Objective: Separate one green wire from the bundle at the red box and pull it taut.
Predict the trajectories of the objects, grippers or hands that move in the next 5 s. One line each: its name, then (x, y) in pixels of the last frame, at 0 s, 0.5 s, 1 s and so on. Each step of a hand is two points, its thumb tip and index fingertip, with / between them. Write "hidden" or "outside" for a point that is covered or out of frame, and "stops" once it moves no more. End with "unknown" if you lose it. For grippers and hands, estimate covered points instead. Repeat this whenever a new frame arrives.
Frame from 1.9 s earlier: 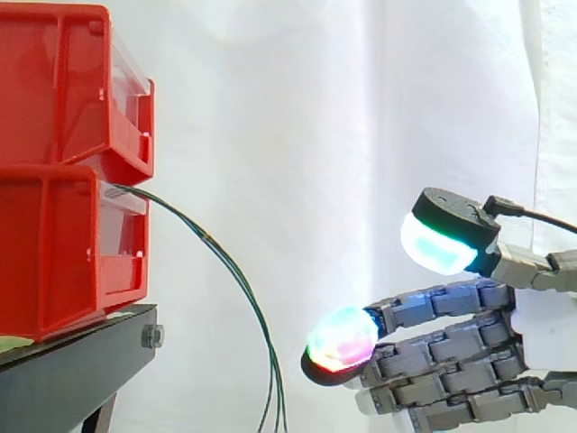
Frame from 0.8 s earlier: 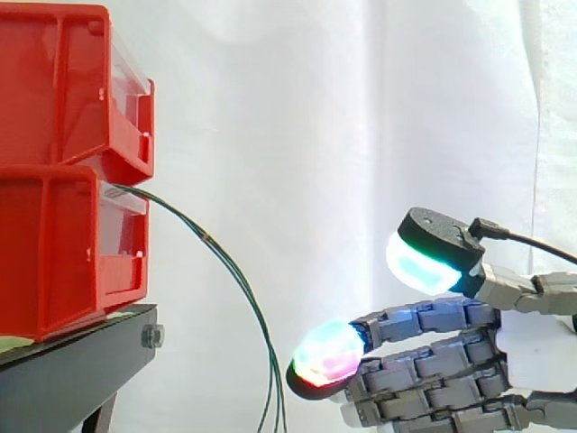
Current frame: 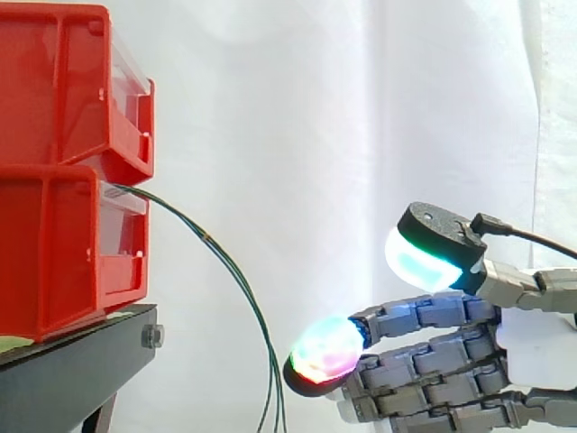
five-fingered robot hand: (397, 257)/(306, 366) (446, 246)/(373, 378) (384, 212)/(302, 340) (334, 195)/(246, 319) (300, 204)/(213, 326) (266, 212)/(180, 332) (256, 221)/(172, 339) (255, 267)/(185, 374) (254, 260)/(191, 367) (246, 238)/(189, 343) (243, 218)/(205, 316)

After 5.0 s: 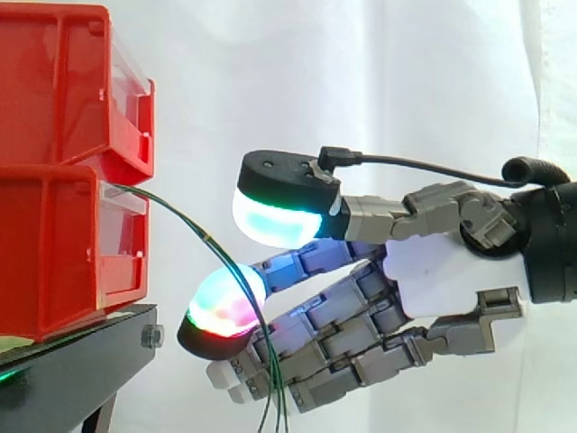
green wire bundle: (243, 281) (243, 281) (243, 281) (242, 281) (241, 281) (241, 281) (251, 277) (261, 274) (269, 269) (274, 264) (284, 265)
five-fingered robot hand: (243, 218)/(205, 316) (237, 218)/(198, 316) (239, 224)/(191, 318) (232, 219)/(185, 313) (225, 214)/(178, 308) (217, 209)/(171, 303) (213, 217)/(172, 295) (211, 230)/(176, 290) (218, 201)/(186, 285) (223, 206)/(194, 278) (228, 219)/(206, 279)

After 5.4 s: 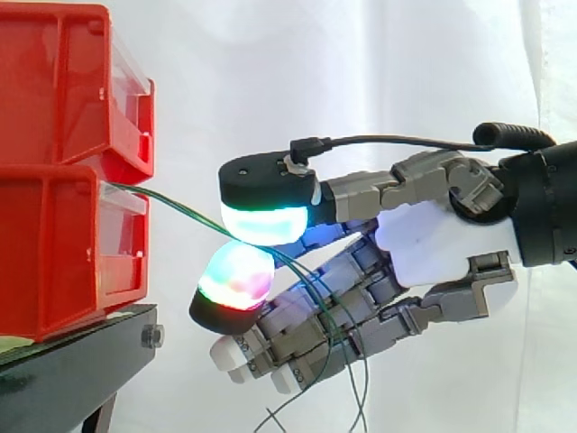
green wire bundle: (294, 268) (285, 266) (267, 271) (248, 281) (247, 280) (246, 279) (240, 281) (240, 282) (236, 285) (238, 285) (243, 285)
five-fingered robot hand: (233, 227)/(216, 283) (238, 210)/(223, 279) (243, 217)/(226, 294) (234, 231)/(207, 310) (213, 213)/(178, 292) (210, 213)/(176, 288) (218, 227)/(188, 299) (214, 242)/(186, 297) (214, 255)/(184, 299) (217, 255)/(186, 311) (222, 256)/(195, 316)

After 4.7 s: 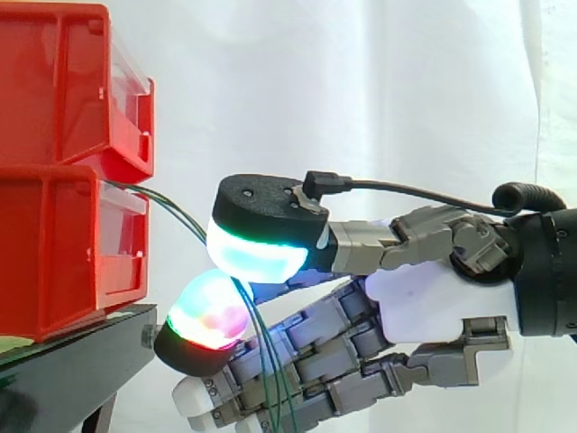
green wire bundle: (239, 285) (247, 286) (258, 287) (269, 288) (269, 275) (271, 278) (280, 271) (271, 270) (255, 279) (247, 282) (253, 279)
five-fingered robot hand: (218, 254)/(188, 317) (227, 259)/(202, 316) (241, 266)/(219, 315) (255, 272)/(235, 314) (251, 246)/(232, 301) (251, 257)/(233, 299) (248, 237)/(237, 287) (251, 232)/(237, 288) (258, 260)/(238, 306) (243, 259)/(217, 296) (230, 241)/(198, 276)

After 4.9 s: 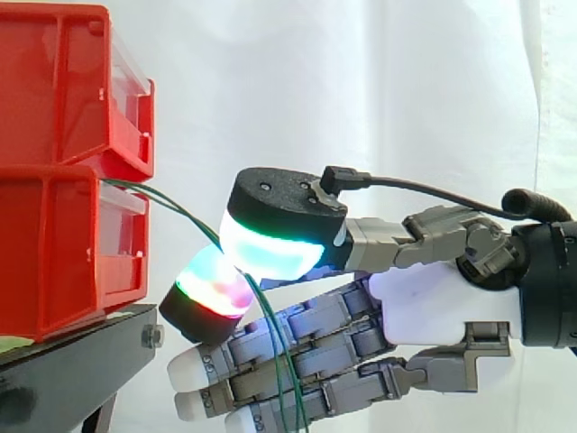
green wire bundle: (252, 281) (260, 272) (260, 273) (260, 274) (263, 274) (267, 272) (266, 272) (265, 272) (261, 274) (252, 277) (279, 270)
five-fingered robot hand: (232, 246)/(199, 279) (224, 221)/(194, 265) (226, 224)/(199, 268) (229, 228)/(204, 270) (230, 222)/(207, 270) (228, 211)/(205, 268) (227, 213)/(203, 268) (227, 215)/(202, 267) (228, 211)/(201, 268) (234, 207)/(199, 272) (234, 208)/(193, 279)

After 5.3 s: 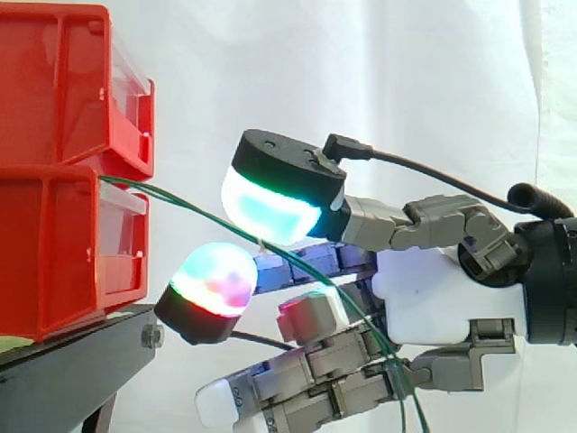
green wire bundle: (301, 263) (305, 267) (290, 301) (330, 255) (361, 232) (371, 228) (375, 223) (372, 226) (367, 229) (358, 231) (357, 227)
five-fingered robot hand: (234, 206)/(190, 284) (236, 213)/(190, 299) (269, 267)/(233, 354) (286, 216)/(251, 290) (305, 191)/(270, 253) (306, 192)/(273, 239) (313, 183)/(280, 238) (312, 181)/(283, 250) (310, 189)/(280, 258) (308, 195)/(271, 249) (307, 191)/(271, 244)

